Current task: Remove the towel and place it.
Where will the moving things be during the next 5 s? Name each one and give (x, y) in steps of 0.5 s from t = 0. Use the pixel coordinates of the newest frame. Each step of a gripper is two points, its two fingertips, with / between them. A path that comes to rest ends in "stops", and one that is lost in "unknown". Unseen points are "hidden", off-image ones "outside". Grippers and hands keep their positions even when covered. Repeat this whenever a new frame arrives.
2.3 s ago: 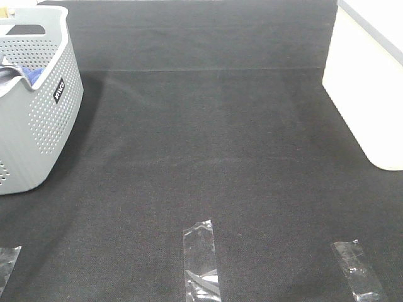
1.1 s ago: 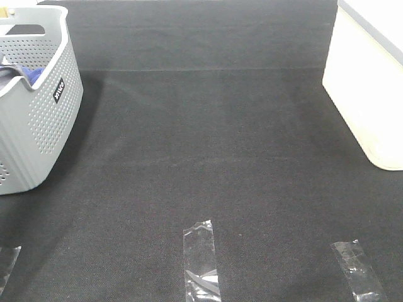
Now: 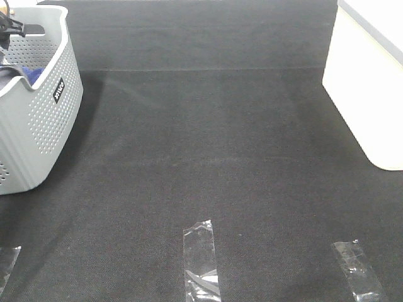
grey towel: (6, 77) (6, 77) (6, 77) (7, 74) (8, 66) (30, 50) (65, 36) (109, 41) (160, 58) (177, 64) (180, 58)
left gripper: (0, 52)/(7, 50) (0, 64)/(4, 63) outside outside outside outside outside outside outside outside outside
right gripper: outside outside outside outside outside outside outside outside (331, 143)/(337, 135) (285, 111)/(294, 100) (231, 130)/(251, 109)

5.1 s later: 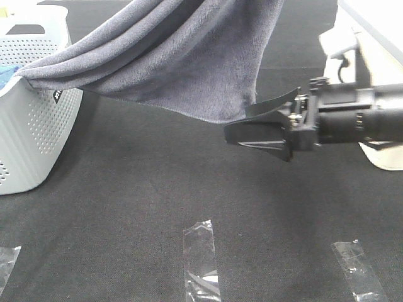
grey towel: (180, 57) (179, 55) (183, 60) (182, 60) (179, 68) (186, 74) (193, 76) (231, 46) (227, 45) (221, 51) (219, 55)
right gripper: (225, 135)/(246, 112) (222, 129)/(239, 116) (224, 128)/(234, 122) (224, 119)/(228, 116) (224, 113)/(226, 110) outside outside outside outside outside outside

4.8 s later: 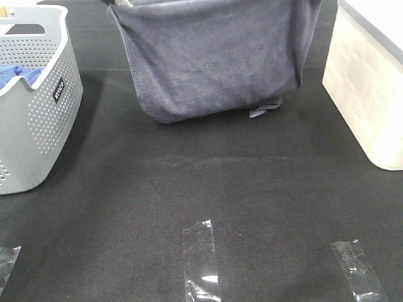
grey towel: (217, 55) (222, 54) (241, 41) (228, 49) (225, 56) (222, 58) (227, 84) (231, 124) (234, 168) (236, 212) (237, 216)
left gripper: (110, 7)/(114, 7) outside outside outside outside outside (101, 79)/(106, 79) outside outside outside outside

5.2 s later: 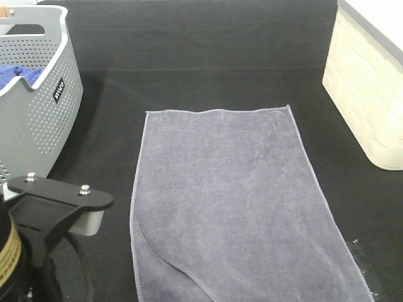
left gripper: outside outside (57, 176)/(117, 176) (81, 110)/(134, 113) (116, 102)/(159, 103) (134, 107)/(171, 107) (135, 110)/(171, 113) (135, 110)/(171, 113) (133, 111)/(167, 114) (128, 116)/(160, 119) (133, 122)/(156, 124)
right gripper: outside outside (362, 131)/(373, 138) (322, 68)/(349, 71) (290, 74)/(314, 71) (274, 92)/(295, 88) (275, 111)/(294, 107) (279, 119)/(290, 116) (282, 119)/(286, 118) stops

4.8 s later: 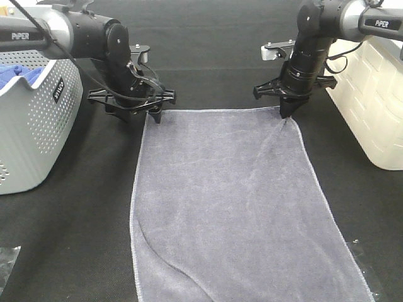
grey towel: (238, 216) (238, 216) (238, 216) (239, 214) (239, 213) (240, 212) (240, 212) (241, 204) (236, 194) (234, 183) (234, 187)
left gripper: (127, 121)/(158, 123) (141, 123)/(154, 124) (144, 122)/(148, 122) (136, 117)/(148, 117) (130, 114)/(150, 113) (139, 117)/(154, 117) (147, 115)/(152, 115) (139, 89)/(142, 89) (135, 70)/(138, 69) (139, 51)/(143, 50) (142, 58)/(147, 55)
right gripper: (283, 118)/(287, 117) (283, 118)/(287, 117) (283, 118)/(287, 117) (282, 110)/(287, 108) (282, 102)/(286, 101) (282, 102)/(286, 101) (282, 102)/(286, 101) (280, 94)/(285, 93) (277, 72)/(282, 72) (277, 49)/(281, 48) (273, 53)/(278, 52)

